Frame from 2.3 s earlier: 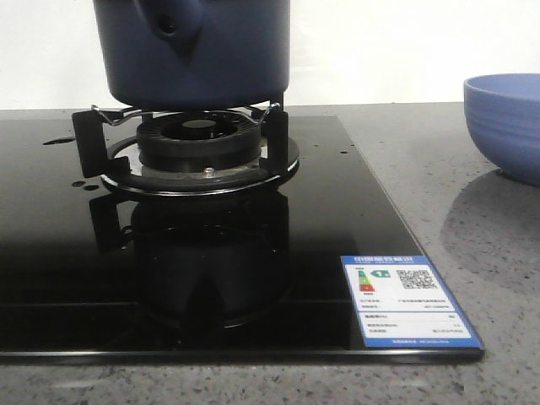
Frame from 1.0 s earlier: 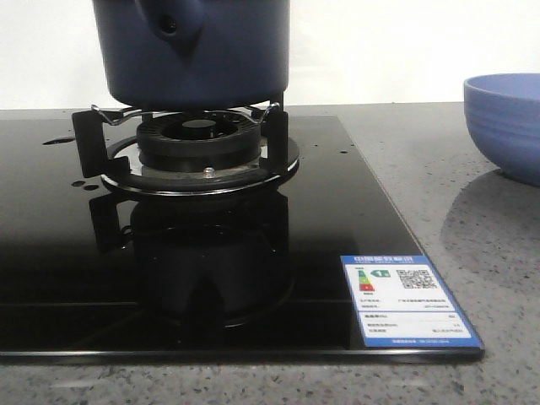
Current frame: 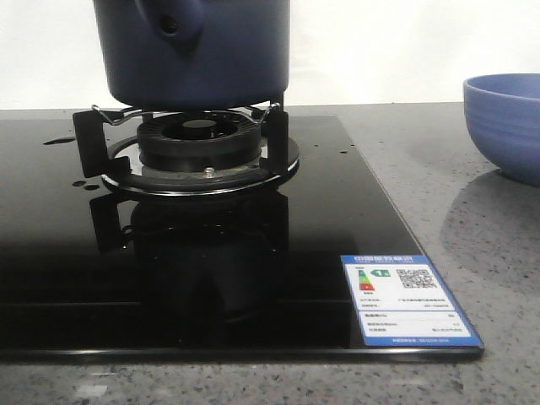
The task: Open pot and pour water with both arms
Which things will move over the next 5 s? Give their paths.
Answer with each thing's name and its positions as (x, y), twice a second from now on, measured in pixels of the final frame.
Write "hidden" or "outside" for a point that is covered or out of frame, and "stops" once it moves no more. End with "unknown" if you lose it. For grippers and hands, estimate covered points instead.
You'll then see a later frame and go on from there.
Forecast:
light blue bowl: (510, 127) (510, 121) (510, 116) (510, 111) hidden hidden hidden hidden hidden hidden hidden

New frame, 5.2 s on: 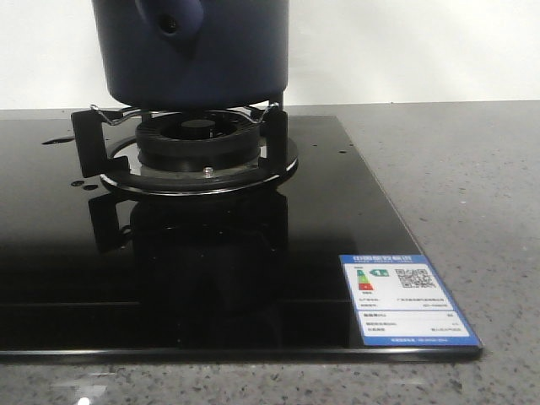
light blue bowl: hidden hidden hidden hidden (456, 5) (488, 82) (495, 130) stops

